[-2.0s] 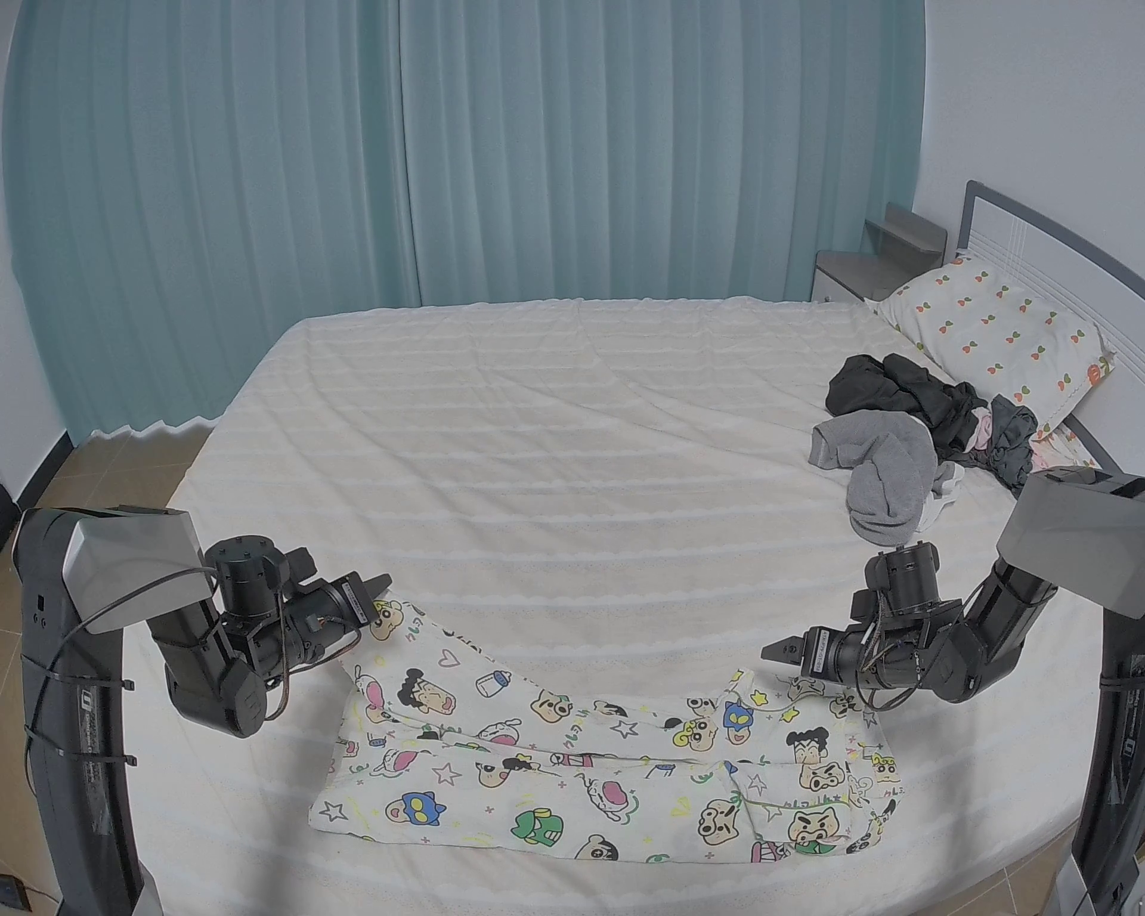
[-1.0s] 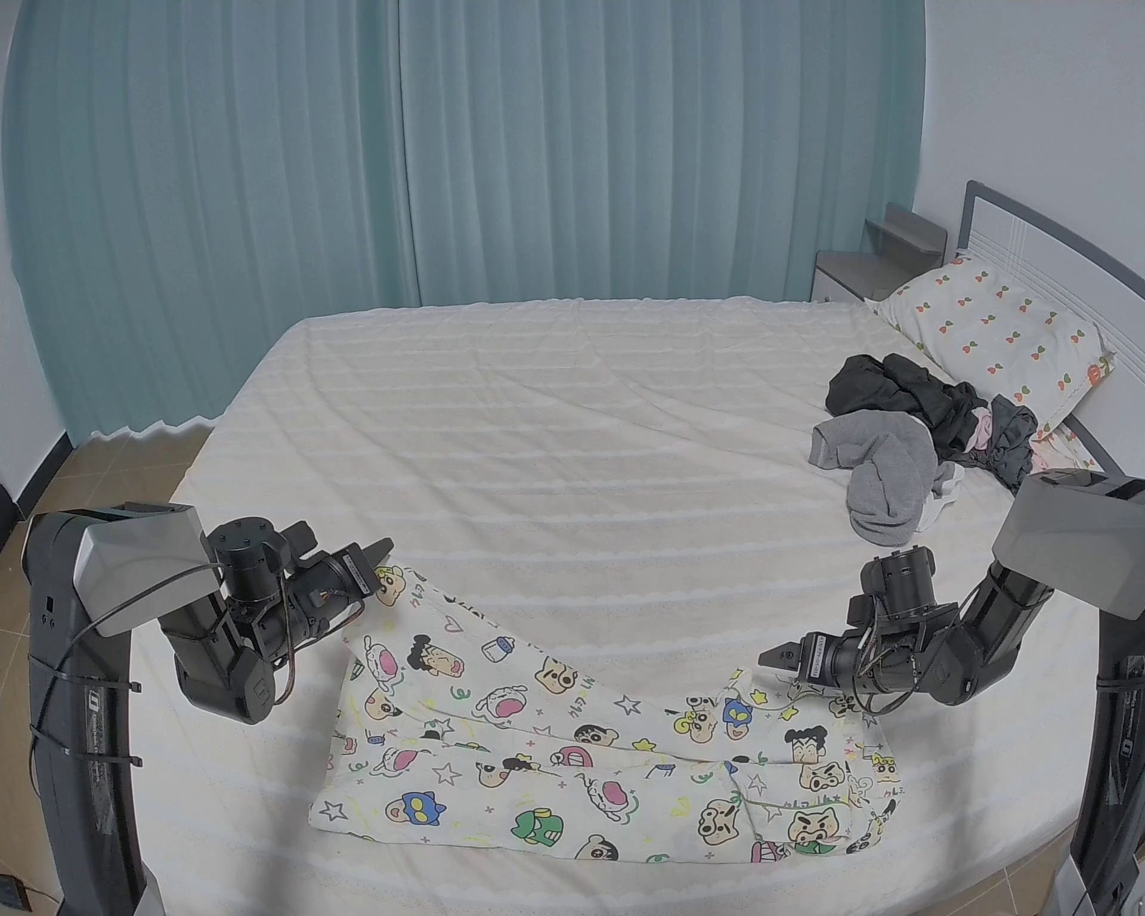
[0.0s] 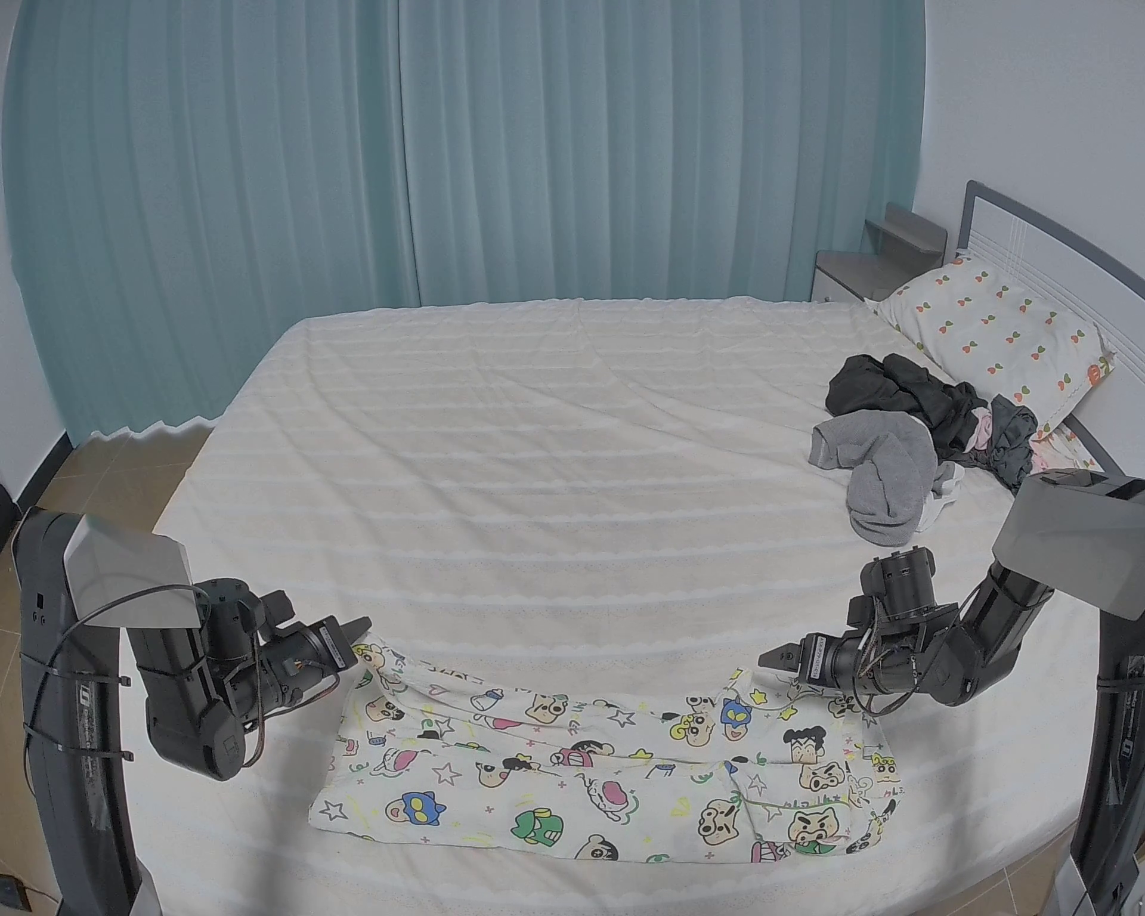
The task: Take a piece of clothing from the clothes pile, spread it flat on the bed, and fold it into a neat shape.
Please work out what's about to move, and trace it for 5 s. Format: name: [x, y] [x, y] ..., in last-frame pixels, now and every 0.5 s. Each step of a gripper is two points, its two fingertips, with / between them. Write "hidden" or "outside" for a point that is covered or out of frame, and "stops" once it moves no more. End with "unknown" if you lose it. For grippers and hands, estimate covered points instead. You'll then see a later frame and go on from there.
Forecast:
white cartoon-print shirt: [608, 766] [610, 769] [610, 769] [610, 769] [610, 769] [610, 769] [610, 769] [610, 769] [602, 767] [593, 765] [554, 756]
robot's left gripper: [366, 627]/[368, 626] [354, 667]/[356, 667] [354, 701]/[356, 701] [335, 711]/[370, 711] [318, 699]/[368, 682] [329, 702]/[384, 696] [335, 719]/[400, 716] [347, 729]/[410, 730] [378, 737]/[382, 737] [346, 713]/[350, 713] [299, 691]/[303, 690]

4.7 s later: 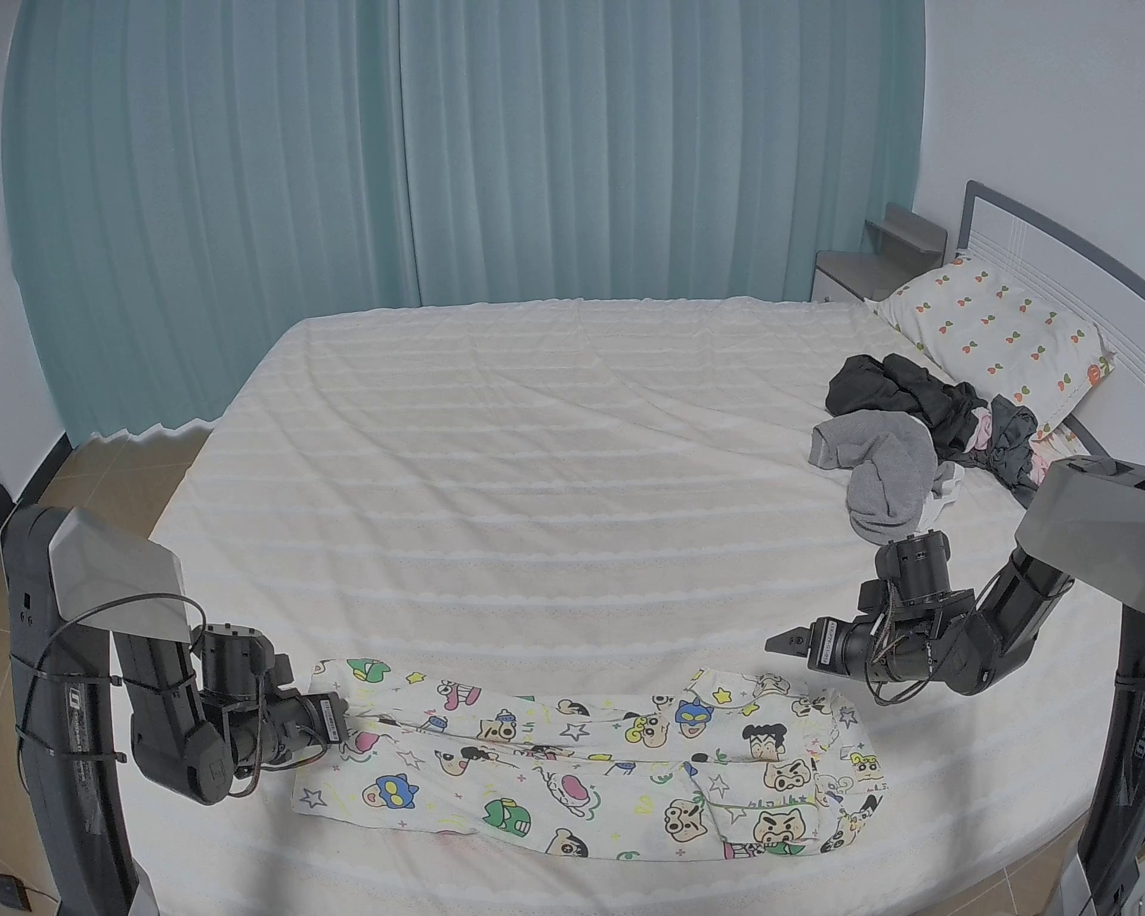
white cartoon-print shirt: [589, 764] [531, 750] [493, 740] [468, 733] [443, 726] [467, 730] [486, 731] [490, 735] [490, 718] [492, 707] [542, 704]
robot's left gripper: [333, 702]/[337, 702] [264, 667]/[268, 665] [181, 622]/[184, 621] [160, 593]/[164, 591] [285, 601]/[290, 599] [450, 603]/[456, 601] [521, 639]/[533, 635] [488, 659]/[574, 620] [416, 660]/[483, 606] [363, 673]/[415, 614] [350, 669]/[395, 609]
robot's right gripper: [770, 645]/[832, 661] [770, 643]/[832, 660] [769, 642]/[832, 659] [769, 643]/[832, 660] [769, 642]/[832, 659] [769, 644]/[831, 660] [769, 645]/[831, 661] [767, 647]/[830, 663] [764, 651]/[827, 667] [743, 643]/[807, 658] [710, 628]/[779, 642]

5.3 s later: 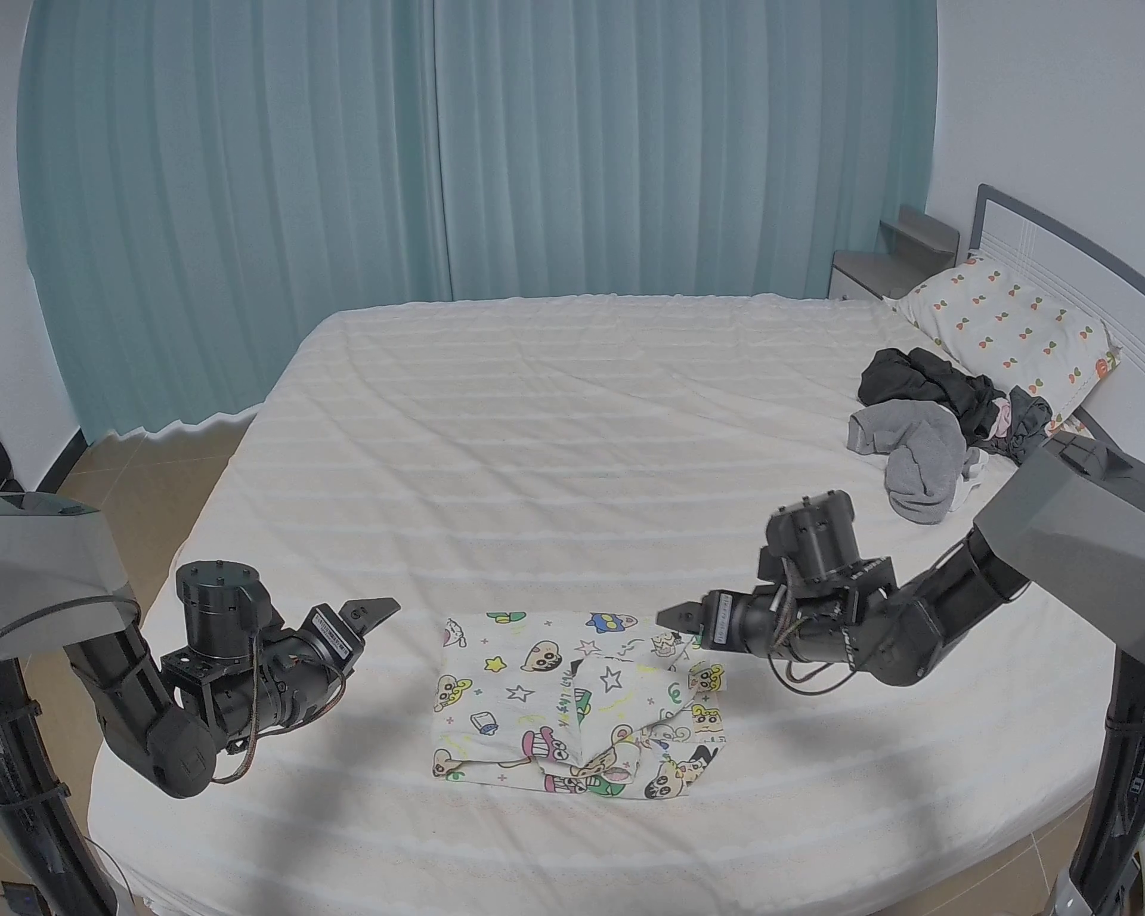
robot's left gripper: [350, 670]/[394, 610] [347, 677]/[387, 618] [348, 683]/[389, 624] [349, 686]/[390, 627] [350, 686]/[390, 628] [350, 686]/[391, 628] [350, 687]/[392, 629] [350, 688]/[392, 630] [350, 688]/[392, 631] [352, 689]/[393, 631] [359, 692]/[399, 635]
robot's right gripper: [652, 608]/[730, 620] [568, 666]/[651, 654] [588, 687]/[631, 678] [641, 697]/[645, 696] [664, 739]/[709, 732] [641, 710]/[731, 702] [617, 663]/[706, 652] [668, 725]/[750, 695] [747, 751]/[831, 715] [678, 665]/[759, 667] [663, 633]/[732, 646]

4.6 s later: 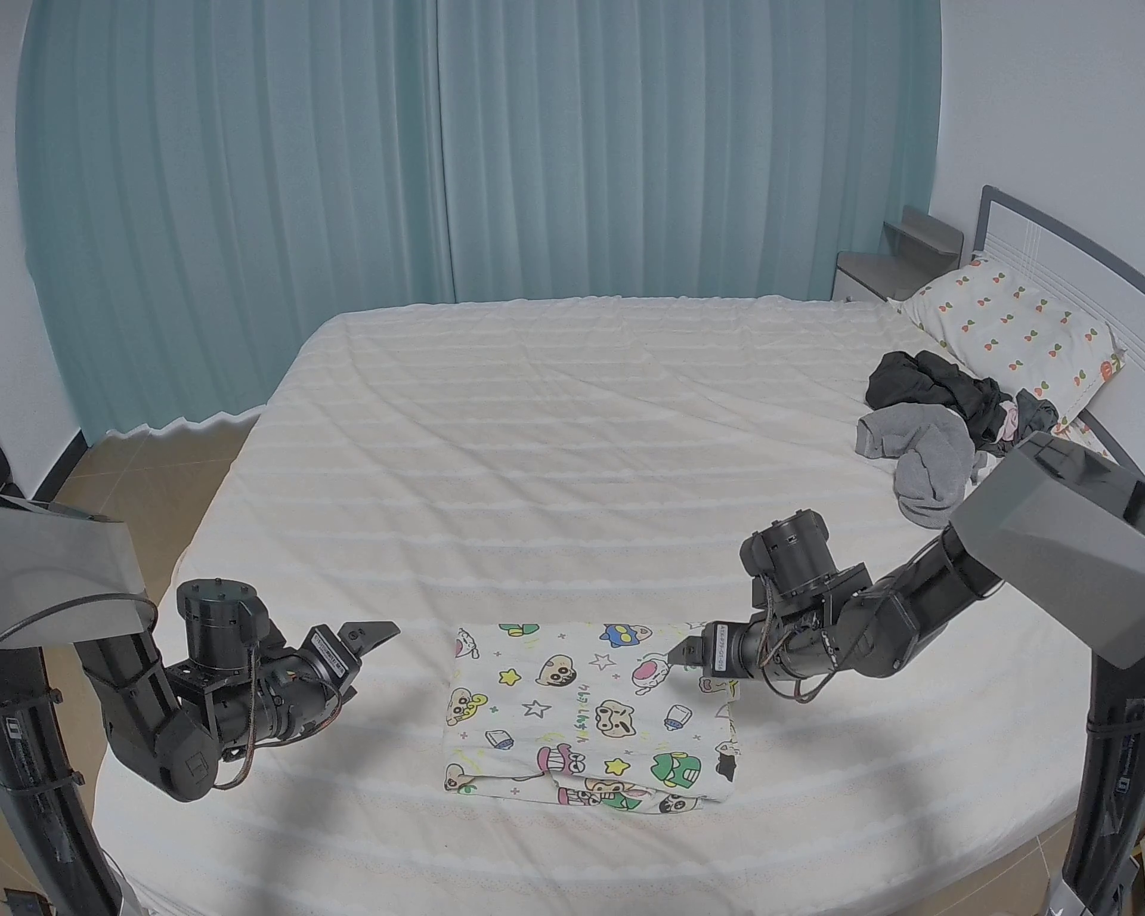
robot's left gripper: [354, 691]/[396, 633] [360, 692]/[400, 636] [360, 695]/[400, 640] [360, 697]/[402, 642] [375, 690]/[428, 651] [379, 700]/[434, 662] [390, 682]/[446, 647] [432, 676]/[498, 651] [451, 683]/[517, 665] [466, 695]/[533, 685] [482, 697]/[550, 689]
robot's right gripper: [674, 651]/[751, 659] [667, 636]/[725, 647] [694, 619]/[697, 620] [703, 632]/[706, 633] [721, 649]/[725, 650] [695, 613]/[712, 619] [684, 647]/[755, 665] [665, 637]/[735, 661] [677, 682]/[750, 699] [662, 708]/[738, 717] [641, 707]/[718, 716]

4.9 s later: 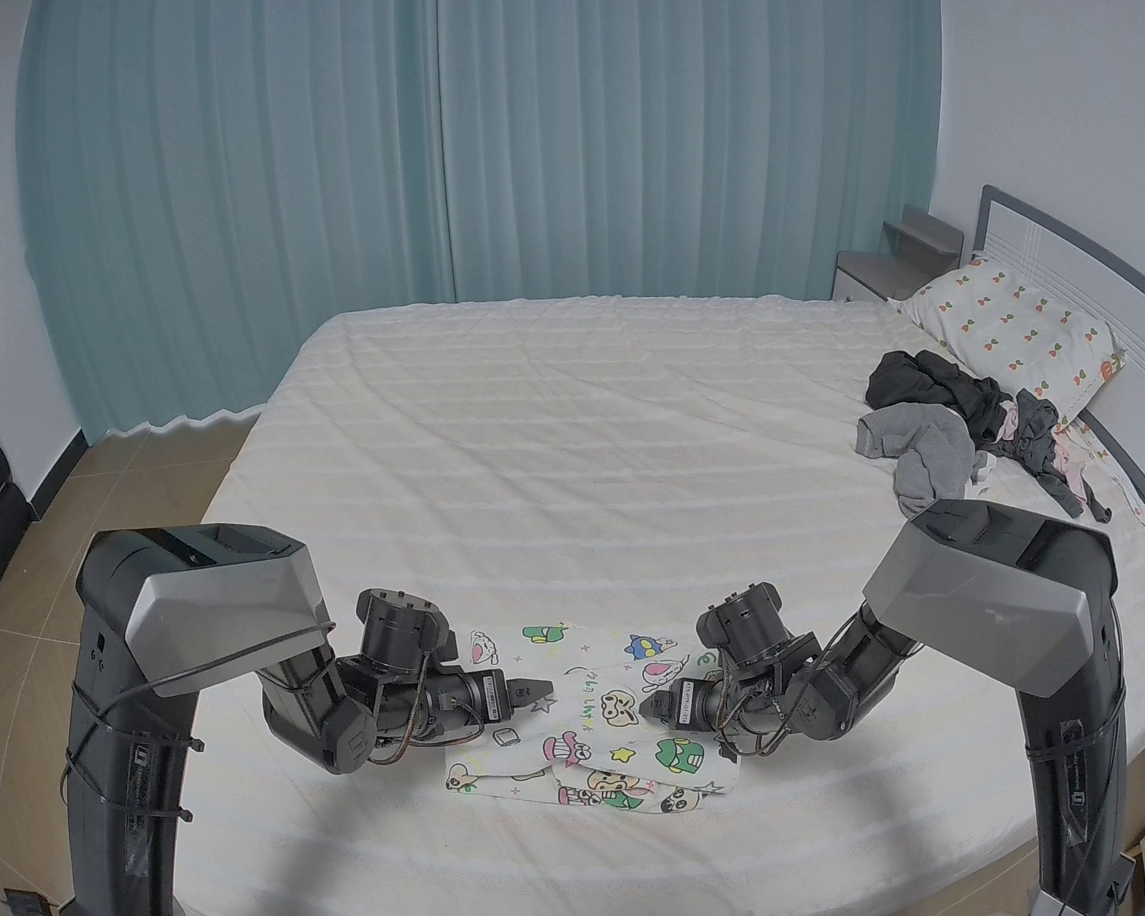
white cartoon-print shirt: [594, 717] [593, 717] [592, 717] [599, 716] [624, 714] [645, 714] [652, 716] [639, 729] [628, 742] stops
robot's left gripper: [480, 696]/[548, 688] [515, 699]/[521, 698] [512, 699]/[516, 698] [527, 693]/[532, 692] [547, 691]/[552, 690] [566, 694]/[571, 693] [569, 697]/[574, 695] [551, 703]/[556, 702] [518, 717]/[552, 710] [458, 757]/[537, 751] [430, 801]/[512, 811]
robot's right gripper: [645, 707]/[721, 715] [656, 708]/[668, 710] [657, 693]/[663, 694] [664, 676]/[670, 677] [686, 666]/[691, 668] [710, 661]/[716, 663] [718, 663]/[723, 664] [709, 685]/[714, 686] [676, 712]/[727, 720] [684, 738]/[765, 738] [710, 768]/[793, 752]

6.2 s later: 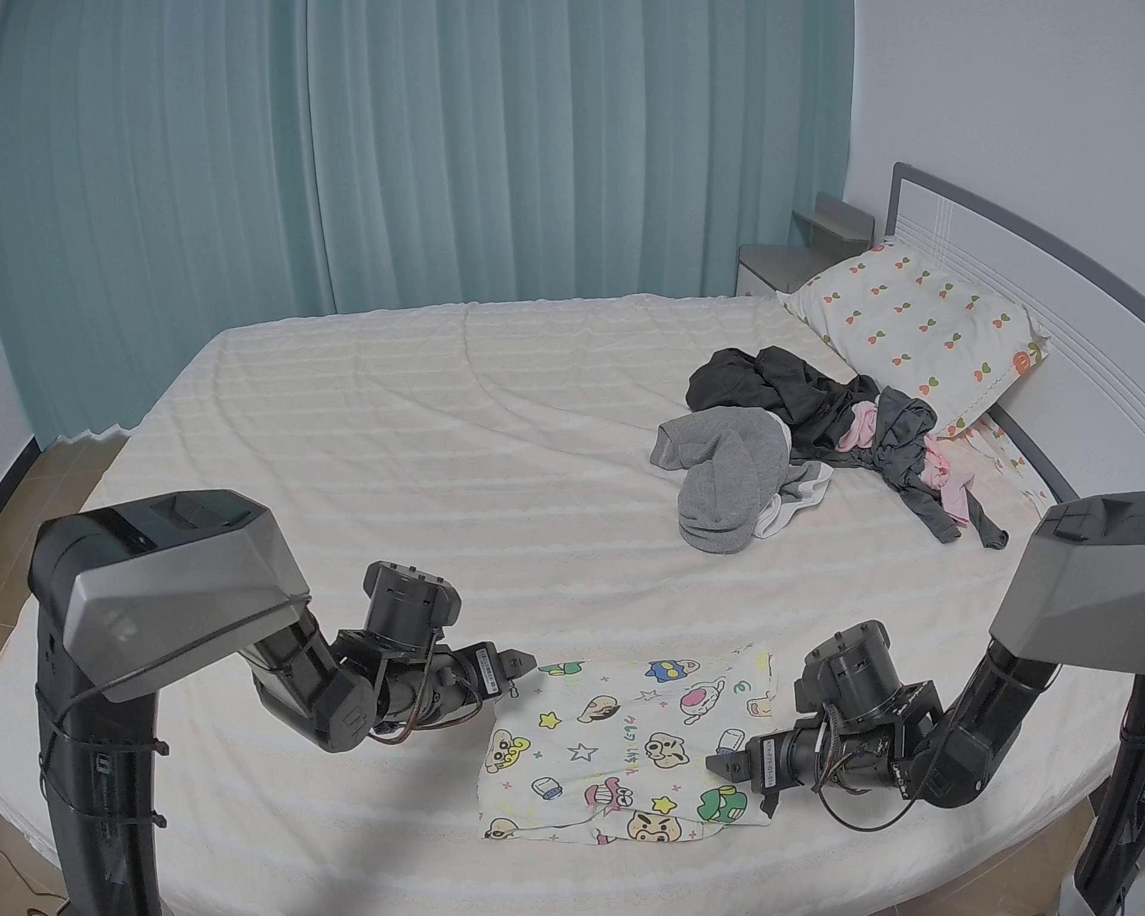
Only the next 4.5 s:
robot's left gripper: [457, 687]/[530, 664] [490, 692]/[537, 679] [510, 661]/[513, 660] [509, 667]/[513, 666] [506, 678]/[509, 677] [504, 684]/[507, 683] [457, 689]/[530, 669] [418, 674]/[477, 643] [400, 709]/[455, 677] [399, 713]/[455, 682]
robot's right gripper: [711, 762]/[791, 745] [709, 782]/[788, 763] [702, 798]/[780, 777] [730, 800]/[741, 797] [764, 821]/[767, 820] [741, 821]/[784, 808] [730, 748]/[806, 735] [716, 692]/[788, 693] [726, 676]/[735, 677] [739, 657]/[742, 657]

